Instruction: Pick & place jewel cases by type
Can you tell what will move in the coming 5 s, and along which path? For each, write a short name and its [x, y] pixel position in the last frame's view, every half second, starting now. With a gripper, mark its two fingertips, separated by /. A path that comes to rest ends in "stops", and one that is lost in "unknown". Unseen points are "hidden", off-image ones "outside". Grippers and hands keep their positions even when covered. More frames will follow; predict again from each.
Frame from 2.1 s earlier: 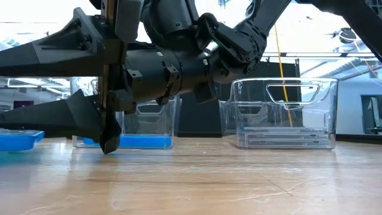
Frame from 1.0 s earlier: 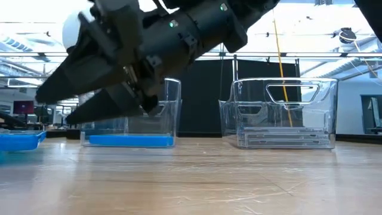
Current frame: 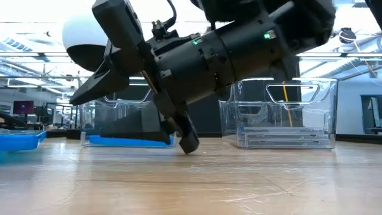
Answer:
right gripper: [70, 102]/[97, 131] [16, 81]/[52, 124] [1, 84]/[35, 134] [46, 118]/[81, 149] [52, 119]/[87, 150] [25, 102]/[64, 141] [13, 100]/[51, 140] [5, 102]/[43, 143] [0, 101]/[37, 145] [0, 96]/[32, 147] [0, 91]/[28, 148]

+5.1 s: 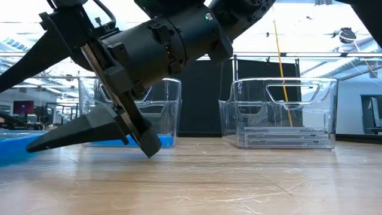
right gripper: [0, 90]/[27, 149] [0, 98]/[32, 149] [0, 106]/[36, 150] [0, 120]/[36, 152] [0, 142]/[31, 157] [0, 143]/[28, 152] [6, 149]/[33, 152] [13, 159]/[41, 154] [31, 136]/[49, 135] [86, 99]/[100, 99] [140, 63]/[151, 64]

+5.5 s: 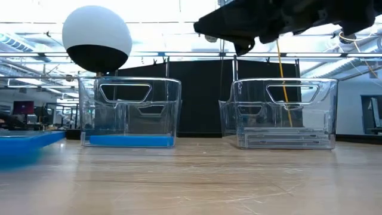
blue plastic disc case: [21, 143] [26, 144] [29, 145] [29, 145] [29, 145] [30, 145] [36, 146] [54, 148] [75, 150] [86, 151] [88, 151]
blue plastic disc case: [7, 158] [10, 159] [12, 160] [12, 160] [12, 160] [12, 160] [13, 161] [20, 163] [31, 165] [39, 166] [42, 166]
right gripper: [195, 27]/[202, 28] [197, 32]/[204, 33] [196, 29]/[203, 30] [196, 27]/[204, 29] [197, 28]/[204, 30] [198, 30]/[205, 32] [198, 32]/[206, 34] [199, 35]/[206, 36] [199, 36]/[207, 38] [202, 29]/[209, 31] [206, 19]/[213, 21]

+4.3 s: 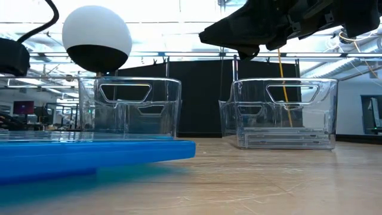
blue plastic disc case: [84, 150] [88, 151] [88, 151] [88, 151] [88, 151] [88, 151] [88, 151] [88, 151] [88, 151] [62, 140] [61, 143]
right gripper: [199, 37]/[207, 38] [206, 20]/[213, 22] outside [237, 8]/[238, 57] [211, 69]/[231, 128] [214, 109]/[238, 149] [189, 118]/[217, 160] [183, 119]/[209, 159] [182, 118]/[206, 158] [83, 88]/[123, 154] [71, 90]/[116, 157]
left gripper: outside outside outside outside outside [27, 86]/[22, 84] [21, 99]/[16, 97] outside outside outside outside

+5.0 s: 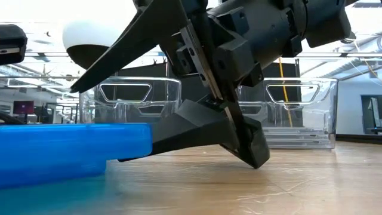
blue plastic disc case: [61, 143] [55, 142] [54, 143] [64, 128] [83, 106] [88, 110] [93, 113] hidden [153, 42] [147, 74] [144, 90]
blue plastic disc case: [42, 166] [42, 166] [42, 166] [46, 166] [52, 165] [50, 161] [49, 158] stops
right gripper: [71, 90]/[116, 157] [70, 90]/[116, 157] [69, 90]/[116, 157] [70, 90]/[116, 157] [72, 87]/[112, 145] [75, 78]/[99, 114] [78, 72]/[90, 90] outside [160, 37]/[166, 44] [150, 65]/[157, 72] [147, 78]/[155, 86]

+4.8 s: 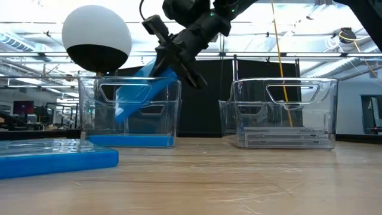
blue plastic disc case: [145, 90] [143, 91] [131, 103] [129, 104] [127, 105] [127, 109] [129, 128] [130, 133] stops
right gripper: [148, 78]/[156, 86] [145, 78]/[153, 86] [141, 85]/[150, 93] [137, 85]/[147, 97] [134, 83]/[144, 99] [145, 81]/[156, 97] [170, 57]/[181, 67] outside outside outside [134, 116]/[145, 118]

